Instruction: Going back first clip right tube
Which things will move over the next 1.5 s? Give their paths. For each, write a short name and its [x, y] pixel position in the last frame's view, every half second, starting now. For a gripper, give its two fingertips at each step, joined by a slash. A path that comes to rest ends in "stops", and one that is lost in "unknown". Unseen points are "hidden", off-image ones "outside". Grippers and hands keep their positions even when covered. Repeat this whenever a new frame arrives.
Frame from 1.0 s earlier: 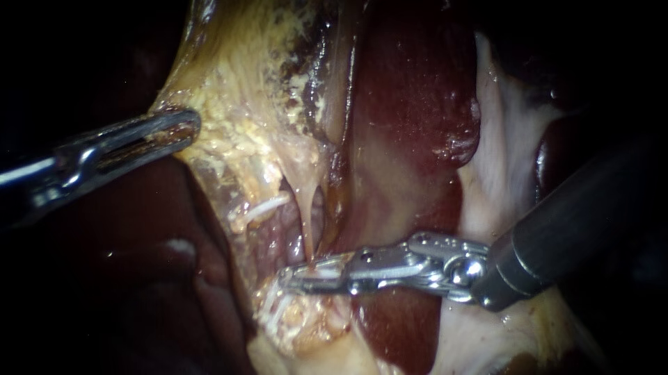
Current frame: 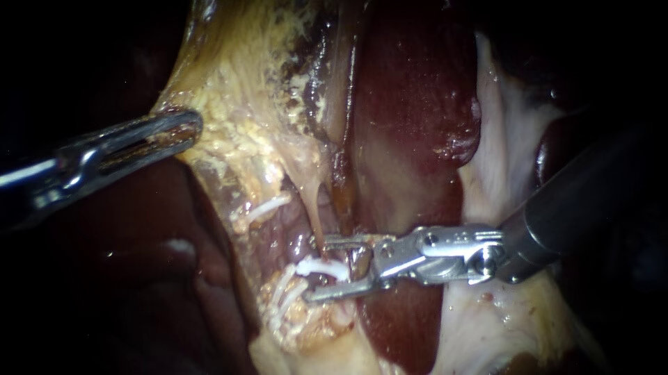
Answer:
white surgical clip: [323, 269] [325, 268] [326, 269] [340, 272]
yellowish gallbladder tissue: [255, 102] [256, 103] [263, 105] [300, 112]
left gripper: [199, 121]/[198, 132] [200, 121]/[199, 132] [209, 124]/[208, 135] [286, 147]/[286, 157]
right gripper: [312, 243]/[307, 298] [363, 221]/[363, 284] [408, 172]/[405, 240] [403, 176]/[402, 247]

